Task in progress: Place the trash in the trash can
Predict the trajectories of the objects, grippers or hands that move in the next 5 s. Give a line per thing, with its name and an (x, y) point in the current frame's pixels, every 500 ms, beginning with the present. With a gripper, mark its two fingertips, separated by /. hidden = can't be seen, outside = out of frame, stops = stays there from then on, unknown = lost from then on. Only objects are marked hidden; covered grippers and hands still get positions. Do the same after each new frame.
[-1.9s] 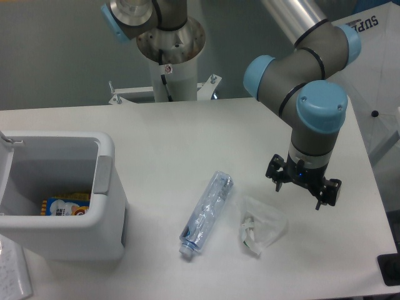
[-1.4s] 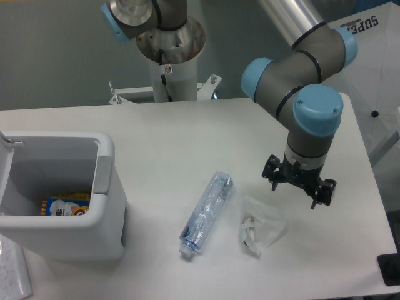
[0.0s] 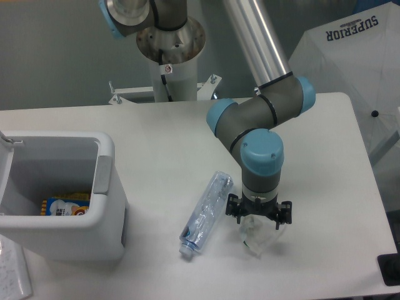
crumpled clear plastic wrapper: (262, 225) (262, 225) (263, 226) (269, 229) (273, 235) (264, 234) (180, 206) (86, 176) (46, 167) (42, 189) (79, 202)
gripper: (277, 226)/(242, 221) (267, 236)/(233, 230) (254, 238)/(244, 236) (251, 240)/(251, 240) (263, 249)/(263, 249) (243, 240)/(243, 240) (176, 213)/(176, 213) (57, 173)/(57, 173) outside (26, 172)/outside (53, 183)/outside

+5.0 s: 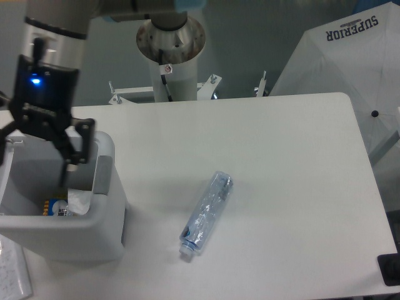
gripper: (53, 183)/outside (178, 210)/(122, 202) (213, 247)/(165, 241) (213, 253)/(172, 246) (211, 244)/(174, 232) (203, 251)/(167, 237) (197, 252)/(162, 238) (197, 255)/(164, 240) (196, 254)/(168, 242) (182, 253)/(180, 252) (188, 255)/(173, 249)

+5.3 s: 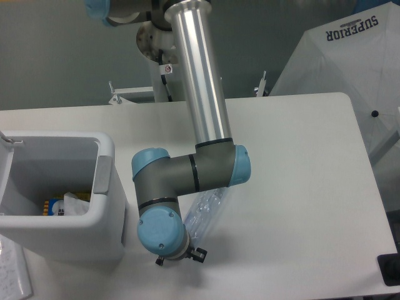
clear plastic bottle: (202, 216) (202, 215) (202, 214) (199, 220) (186, 227) (164, 222) (101, 194) (49, 173) (23, 167) (34, 183) (51, 200)
gripper: (190, 255)/(173, 248) (190, 252)/(179, 247) (183, 251)/(181, 250) (181, 259)/(178, 258) (174, 260)/(171, 259) (159, 244)/(155, 243) (89, 211)/(84, 209) (10, 164)/(5, 160) outside outside (25, 202)/outside

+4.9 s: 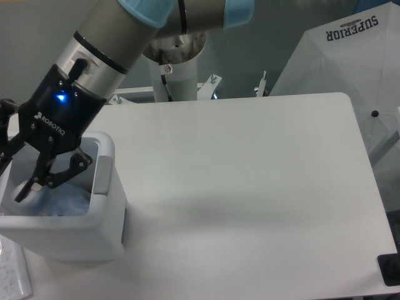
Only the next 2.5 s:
clear plastic bottle: (51, 200) (49, 198) (59, 207) (64, 207) stops
gripper: (17, 199)/outside (41, 203)/outside (92, 207)/(34, 172) (201, 209)/(142, 184) (244, 210)/(189, 191) (273, 213)/(224, 202)

